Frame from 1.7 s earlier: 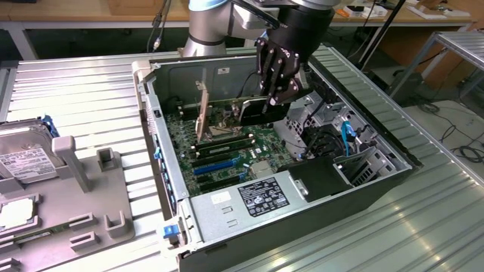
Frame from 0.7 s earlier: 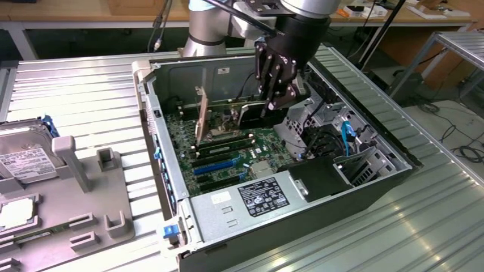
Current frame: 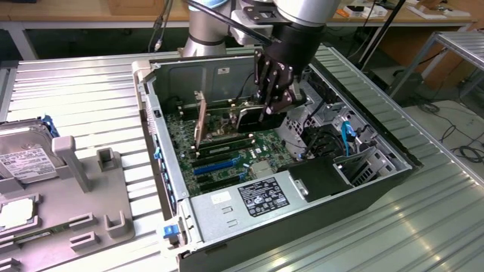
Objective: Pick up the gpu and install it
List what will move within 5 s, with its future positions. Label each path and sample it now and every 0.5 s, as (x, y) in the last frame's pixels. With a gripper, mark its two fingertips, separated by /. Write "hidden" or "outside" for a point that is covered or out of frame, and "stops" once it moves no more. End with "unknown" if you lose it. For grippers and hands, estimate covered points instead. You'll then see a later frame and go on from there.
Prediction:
graphics card with metal bracket: (237, 122) (236, 123) (234, 126) (230, 131) (226, 136) (222, 141) (220, 145) (219, 148) (217, 150) (215, 152) (213, 153)
gripper: (260, 111)/(264, 118) (260, 113)/(263, 119) (258, 116)/(262, 123) (257, 121)/(260, 127) (248, 126)/(251, 133) (243, 129)/(246, 136) (241, 135)/(244, 142) (240, 139)/(243, 146) (238, 141)/(241, 148) (235, 143)/(238, 149) (233, 143)/(236, 149)

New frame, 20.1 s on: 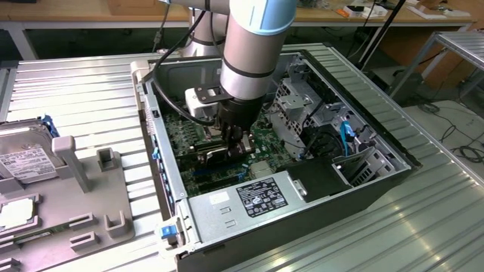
gripper: (226, 151)/(229, 157) (226, 150)/(230, 158) (225, 148)/(231, 160) (225, 147)/(231, 159) (225, 144)/(231, 155) (226, 141)/(231, 153) (226, 139)/(232, 151) (227, 141)/(230, 148) stops

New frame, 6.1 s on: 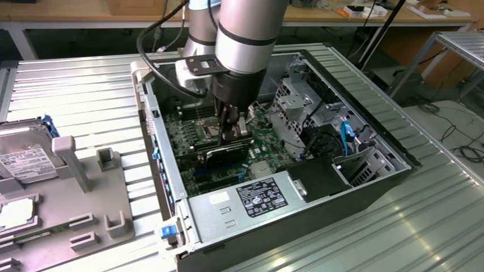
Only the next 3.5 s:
gripper: (224, 141)/(224, 141) (215, 142)/(215, 142) (203, 142)/(203, 142) (193, 142)/(193, 143) (179, 144)/(179, 144) (177, 144)/(177, 145) (177, 147)/(178, 147) (179, 148)/(180, 148)

